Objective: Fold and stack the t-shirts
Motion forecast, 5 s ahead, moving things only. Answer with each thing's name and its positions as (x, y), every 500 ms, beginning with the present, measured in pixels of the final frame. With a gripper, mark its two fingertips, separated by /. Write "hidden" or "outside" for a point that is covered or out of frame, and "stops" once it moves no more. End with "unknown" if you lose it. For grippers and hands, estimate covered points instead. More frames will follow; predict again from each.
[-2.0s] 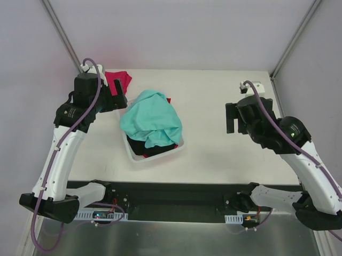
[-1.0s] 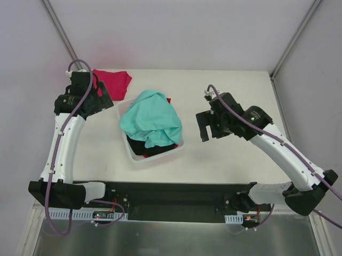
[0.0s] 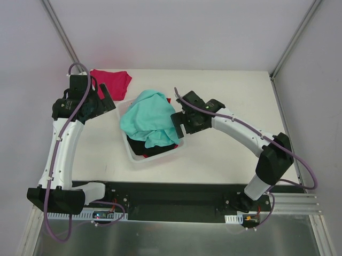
white plastic laundry basket: (151, 129) (151, 129) (152, 129) (159, 130) (175, 130) (187, 130) (187, 130) (194, 127) (218, 117) (222, 116) (222, 116)
teal t-shirt: (152, 119) (152, 119) (152, 119) (159, 121) (177, 121) (190, 122) (191, 122) (197, 118) (221, 110) (226, 108) (227, 108)
black garment: (151, 136) (151, 136) (152, 137) (161, 137) (179, 136) (192, 136) (192, 136) (198, 132) (218, 122) (222, 121) (222, 121)
red garment: (151, 124) (151, 124) (152, 124) (157, 125) (170, 126) (181, 126) (181, 126) (189, 122) (216, 112) (221, 110) hidden
robot's left gripper: (92, 115)/(112, 106) (92, 115)/(112, 106) (93, 115)/(113, 106) (93, 115)/(113, 106) (94, 117)/(114, 109) (112, 131)/(131, 124) (126, 141)/(145, 137) (135, 131)/(153, 128) (168, 118)/(185, 114) (162, 108)/(180, 105) (112, 96)/(132, 89)
robot's right gripper: (179, 136)/(196, 130) (179, 136)/(195, 130) (183, 138)/(200, 132) (193, 137)/(210, 131) (215, 134)/(234, 131) (227, 124)/(247, 124) (234, 115)/(258, 118) (235, 131)/(258, 134) (233, 141)/(255, 143) (217, 153)/(237, 152) (182, 156)/(199, 149)

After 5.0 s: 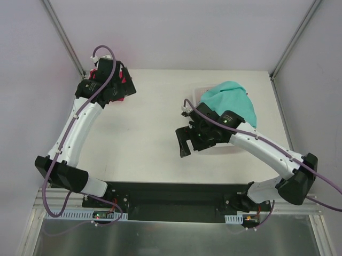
white plastic laundry basket: (222, 116) (222, 116) (227, 114) (232, 111) (238, 109) (251, 104) (256, 103) stops
teal t-shirt: (227, 108) (227, 108) (231, 106) (237, 104) (242, 101) (255, 98) (259, 97) (262, 97) stops
black garment: (222, 121) (222, 121) (227, 119) (234, 116) (239, 114) (252, 107) (256, 105) stops
red garment: hidden (221, 110) (225, 109) (230, 106) (235, 104) hidden hidden hidden (256, 92) stops
robot's left gripper: (111, 98)/(131, 90) (103, 105)/(124, 98) (103, 106)/(124, 99) (101, 108)/(122, 101) (99, 110)/(120, 103) (100, 113)/(121, 106) (100, 119)/(122, 112) (117, 119)/(138, 115) (121, 118)/(142, 114) stops
robot's right gripper: (182, 155)/(199, 149) (176, 155)/(192, 149) (185, 144)/(202, 140) (189, 136)/(205, 133) (188, 120)/(203, 118) (201, 106)/(216, 108) (212, 92)/(226, 96) (205, 98)/(224, 97) (240, 136)/(262, 136) (241, 138)/(262, 139) (235, 126)/(255, 128)

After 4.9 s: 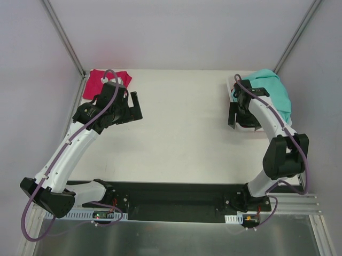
white plastic laundry basket: (258, 102) (258, 102) (258, 102) (258, 102) (258, 102) (260, 96) (262, 91) (264, 87) stops
teal t-shirt: (262, 97) (262, 97) (262, 97) (262, 97) (262, 97) (264, 92) (267, 86) (268, 83) stops
black garment: (258, 105) (258, 105) (258, 105) (258, 105) (258, 105) (260, 98) (262, 92) (264, 88) stops
red garment: (256, 92) (256, 92) (256, 92) (256, 92) (256, 92) hidden hidden (262, 76) stops
robot's left gripper: (120, 119)/(141, 114) (118, 118)/(139, 114) (116, 122)/(137, 117) (116, 122)/(137, 118) (117, 123)/(138, 118) (117, 123)/(138, 118) (116, 123)/(137, 119) (113, 124)/(134, 120) (112, 125)/(134, 121) (116, 124)/(137, 120) (118, 128)/(139, 124)
robot's right gripper: (236, 127)/(255, 129) (233, 118)/(252, 120) (232, 112)/(250, 114) (233, 120)/(253, 123) (230, 135)/(250, 138) (228, 128)/(246, 130) (231, 114)/(249, 117) (239, 114)/(256, 117) (237, 107)/(255, 111) (244, 75)/(264, 81) (248, 79)/(265, 84)

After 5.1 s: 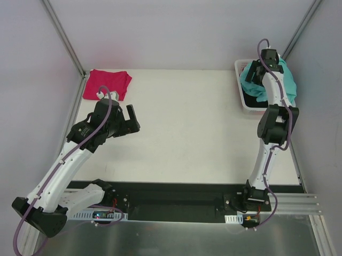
teal t-shirt: (269, 81) (270, 79) (266, 59) (240, 57) (230, 98) (212, 111) (208, 121) (196, 141) (189, 155) stops
robot's left gripper: (119, 130)/(139, 125) (123, 133)/(142, 128) (124, 134)/(143, 129) (124, 135)/(143, 130) (127, 132)/(146, 128) (126, 130)/(146, 126) (129, 130)/(149, 127) (129, 130)/(149, 126) (137, 134)/(158, 132) (150, 139)/(170, 140) (151, 141)/(171, 142)
robot's right gripper: (252, 82)/(267, 87) (269, 80)/(269, 80) (284, 23)/(284, 23) (253, 36)/(253, 36) (231, 70)/(231, 70) (214, 87)/(214, 87) (210, 97)/(210, 97) (206, 100)/(214, 97) (202, 128)/(215, 126) (210, 153)/(227, 155) (212, 162)/(223, 165)

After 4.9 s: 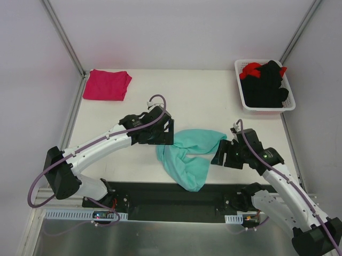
teal t-shirt: (189, 155) (189, 155) (189, 155) (189, 155) (189, 155) (189, 155) (190, 155) (203, 136) (206, 116) (196, 111) (201, 113)
robot's right gripper: (212, 162)/(224, 165) (208, 159)/(218, 161) (207, 160)/(216, 162) (205, 160)/(213, 162) (204, 161)/(211, 162) (203, 159)/(208, 160) (207, 160)/(208, 160) (216, 126)/(216, 126) (219, 68)/(219, 68) (220, 66)/(220, 66) (225, 69)/(225, 69)

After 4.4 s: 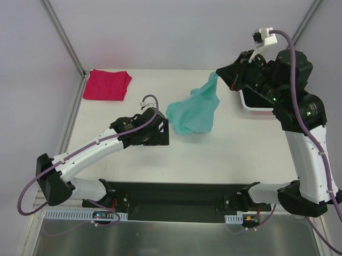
teal t-shirt: (196, 110) (200, 113) (205, 115) (199, 143) (198, 184) (211, 180) (197, 132) (195, 145) (199, 175) (197, 173) (196, 168)
robot's left gripper: (147, 141)/(167, 141) (147, 141)/(168, 141) (144, 142)/(164, 141) (127, 130)/(146, 125) (129, 132)/(148, 127) (129, 132)/(148, 127) (129, 134)/(147, 128) (129, 134)/(148, 129) (129, 134)/(148, 129) (129, 135)/(148, 130) (144, 145)/(164, 144)
robot's right gripper: (218, 70)/(218, 70) (221, 72)/(221, 72) (221, 57)/(221, 57) (187, 67)/(187, 67) (249, 147)/(249, 147) (211, 97)/(211, 97) (194, 49)/(194, 49) (205, 60)/(205, 60) (220, 114)/(220, 114) (204, 102)/(204, 102) (206, 90)/(206, 90)

